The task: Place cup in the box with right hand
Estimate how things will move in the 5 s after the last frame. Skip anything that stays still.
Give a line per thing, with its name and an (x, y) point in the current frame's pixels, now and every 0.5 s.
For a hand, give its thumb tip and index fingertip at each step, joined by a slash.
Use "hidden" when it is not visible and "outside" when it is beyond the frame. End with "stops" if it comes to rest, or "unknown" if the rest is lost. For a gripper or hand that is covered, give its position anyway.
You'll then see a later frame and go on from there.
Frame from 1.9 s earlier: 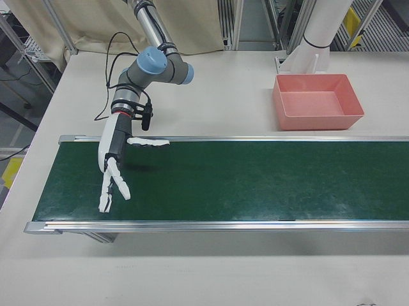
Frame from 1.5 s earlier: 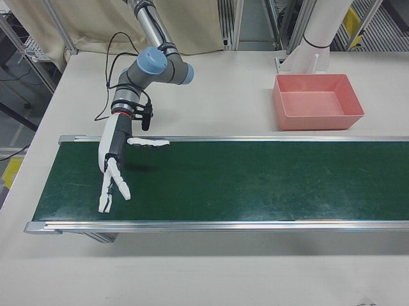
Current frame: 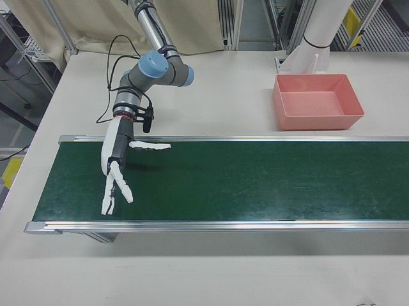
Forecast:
blue plastic cup: hidden hidden hidden hidden hidden hidden hidden hidden (404, 170) (393, 170) (375, 169)
robot hand: (171, 146)/(131, 201) (175, 146)/(138, 202) (180, 146)/(144, 202) (187, 146)/(154, 202) (202, 148)/(171, 202) (215, 149)/(186, 202) (225, 149)/(198, 201) (229, 148)/(203, 201) (226, 147)/(198, 202) stops

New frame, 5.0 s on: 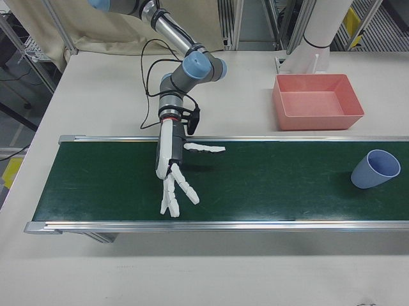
blue plastic cup: (375, 169) (350, 169) (324, 169) (296, 169) (271, 169) (247, 169) (225, 169) (212, 164) (200, 159) (216, 138) (284, 88)
robot hand: (225, 149)/(197, 203) (225, 149)/(198, 204) (227, 150)/(200, 204) (230, 149)/(204, 203) (231, 148)/(207, 202) (233, 148)/(209, 201) (233, 148)/(210, 200) (225, 150)/(207, 192) (217, 152)/(203, 184) (231, 134)/(228, 161) (288, 78)/(303, 108)

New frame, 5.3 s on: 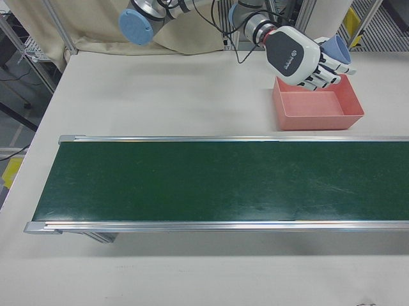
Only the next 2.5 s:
blue plastic cup: (331, 52) (335, 59) (340, 66) (341, 77) (338, 93) (336, 108)
robot hand: (328, 39)/(355, 71) (334, 47)/(362, 76) (341, 54)/(369, 81) (337, 59)/(363, 89) (323, 60)/(344, 100) (309, 61)/(324, 112)

